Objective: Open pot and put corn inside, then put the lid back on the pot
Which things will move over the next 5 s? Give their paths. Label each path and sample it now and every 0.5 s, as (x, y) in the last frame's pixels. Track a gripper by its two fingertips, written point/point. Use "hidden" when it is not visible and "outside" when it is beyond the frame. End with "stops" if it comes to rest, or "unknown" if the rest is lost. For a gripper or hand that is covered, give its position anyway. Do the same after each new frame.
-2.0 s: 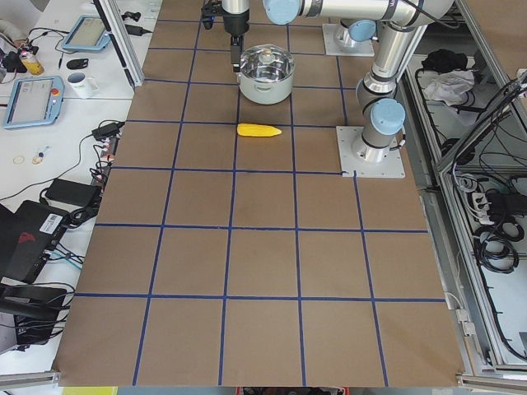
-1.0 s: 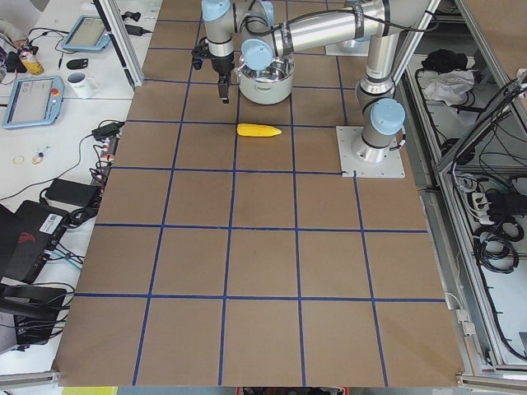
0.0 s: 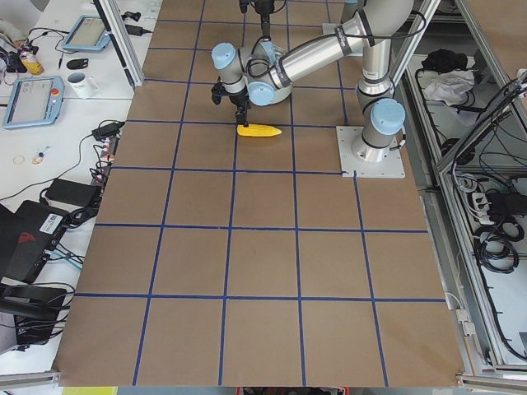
yellow corn cob: (258, 130) (258, 130) (258, 130) (254, 122) (247, 109) (241, 96) (243, 89) (247, 79) (254, 64) (264, 55) (274, 55)
glass pot lid: (267, 63) (267, 63) (267, 63) (266, 57) (264, 48) (263, 39) hidden hidden hidden hidden hidden
robot's left gripper: (247, 126)/(249, 110) (253, 133)/(254, 116) (255, 138)/(257, 122) (257, 135)/(257, 127) (253, 125)/(252, 117) (241, 103)/(240, 96) (243, 93)/(242, 86) (245, 89)/(243, 83) (253, 67)/(253, 62) (267, 53)/(268, 47) (271, 61)/(271, 55)
robot's right gripper: (264, 44)/(264, 31) (261, 51)/(261, 38) (263, 58)/(262, 45) (263, 60)/(263, 48) (264, 60)/(264, 50) (264, 59)/(264, 52) (262, 56)/(262, 49) (255, 32)/(256, 26) outside outside outside

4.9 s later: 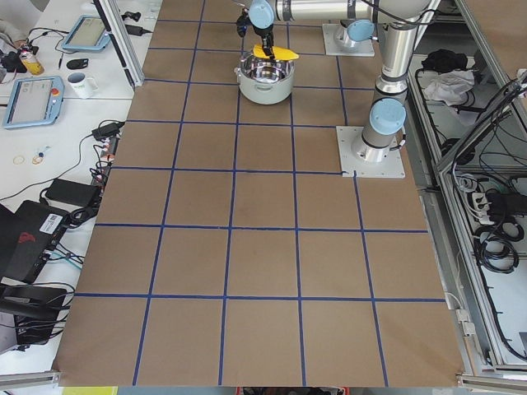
yellow corn cob: (275, 53) (271, 59) (268, 65) (265, 74) stops
glass pot lid: hidden hidden hidden hidden hidden hidden (263, 45) (268, 58) stops
robot's left gripper: (272, 59)/(272, 54) (266, 67)/(266, 61) (264, 69)/(265, 63) (256, 65)/(257, 51) (229, 71)/(231, 57) (223, 76)/(224, 60) (226, 74)/(227, 59) (228, 73)/(229, 58) stops
robot's right gripper: outside outside outside outside outside (255, 23)/(256, 16) (260, 45)/(262, 38) (264, 53)/(265, 47) stops

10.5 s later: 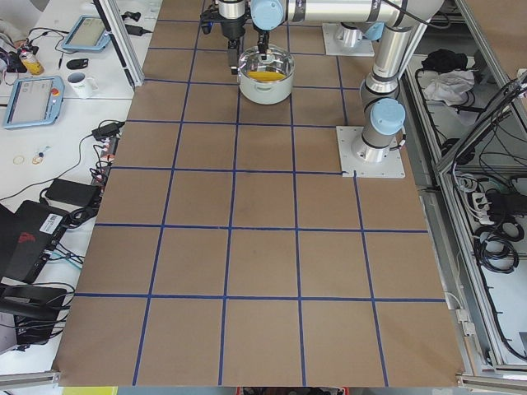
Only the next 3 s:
robot's left gripper: (235, 75)/(237, 60) (235, 75)/(236, 60) (236, 75)/(237, 60) (236, 72)/(237, 57) (242, 63)/(242, 47) stops
robot's right gripper: (263, 58)/(264, 51) (261, 57)/(264, 45) (251, 29)/(254, 18) outside outside stops

